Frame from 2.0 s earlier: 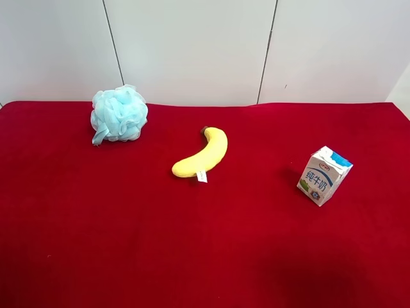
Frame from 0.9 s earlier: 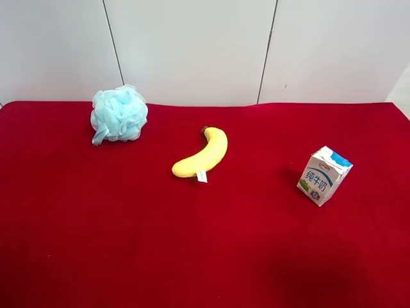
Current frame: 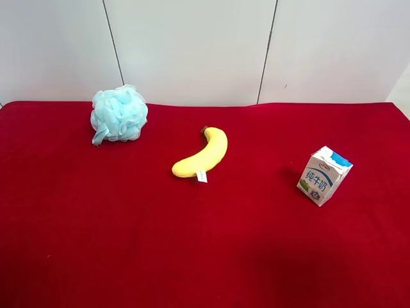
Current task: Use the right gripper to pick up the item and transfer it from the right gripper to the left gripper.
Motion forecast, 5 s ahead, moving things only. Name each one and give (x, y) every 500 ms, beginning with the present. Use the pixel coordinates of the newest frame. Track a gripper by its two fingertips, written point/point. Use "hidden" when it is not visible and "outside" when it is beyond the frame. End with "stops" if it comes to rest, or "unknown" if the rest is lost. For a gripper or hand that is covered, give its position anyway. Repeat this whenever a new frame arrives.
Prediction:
white and blue milk carton: (324, 176) (324, 176) (324, 176) (324, 176) (324, 176) (324, 176) (324, 176) (323, 176) (323, 162) (329, 140) (313, 134)
right gripper: outside (381, 163)/(409, 153) (356, 148)/(402, 135) (331, 152)/(384, 133) (316, 173)/(360, 151) (308, 179)/(347, 159) (312, 180)/(343, 162) (323, 173)/(334, 164) (322, 158)/(334, 150) (329, 135)/(342, 128) (314, 130)/(327, 124)

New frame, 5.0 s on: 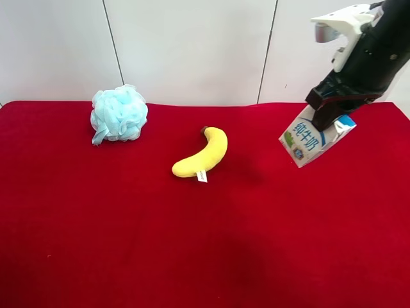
white and blue milk carton: (317, 134) (265, 139) (214, 142) (177, 144) (163, 146) (137, 144) (122, 136) (107, 127) (91, 134) stops
right gripper: (318, 129)/(331, 123) (267, 136)/(280, 129) (221, 141)/(233, 133) (188, 144)/(200, 136) (175, 145)/(188, 137) (150, 141)/(165, 134) (132, 131)/(149, 126) (114, 120)/(133, 118) (97, 126)/(119, 123) stops
left gripper: outside outside outside outside outside (33, 226)/(7, 155) (54, 209)/(28, 138) (76, 193)/(48, 120) (85, 196)/(58, 121) (97, 181)/(72, 108) (105, 184)/(81, 107)

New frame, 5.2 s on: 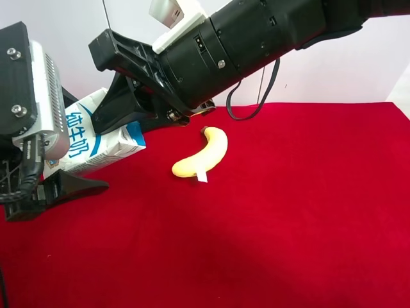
right gripper: (95, 128)/(118, 125) (80, 124)/(131, 129) (71, 125)/(142, 134) (82, 135)/(161, 140) (150, 159)/(217, 144) (250, 189)/(298, 148) (351, 218)/(379, 151) (374, 241)/(392, 174) (398, 264)/(405, 196) outside outside
left gripper: (108, 186)/(85, 107) (103, 179)/(84, 116) (101, 177)/(84, 121) stops

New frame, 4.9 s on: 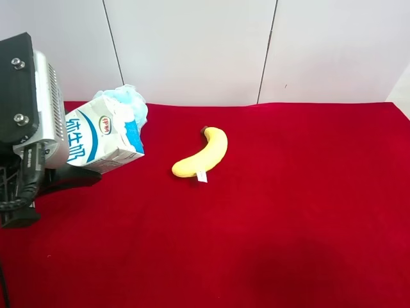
white and blue milk carton: (91, 136) (88, 145) (86, 154) (83, 163) (91, 174) (99, 186) stops
left gripper: (102, 177)/(84, 121) (98, 180)/(79, 135) (95, 182)/(74, 150) (92, 185)/(69, 165) (101, 190)/(78, 171) (110, 195)/(87, 177) (95, 187)/(60, 166) (85, 181)/(42, 158) outside outside outside

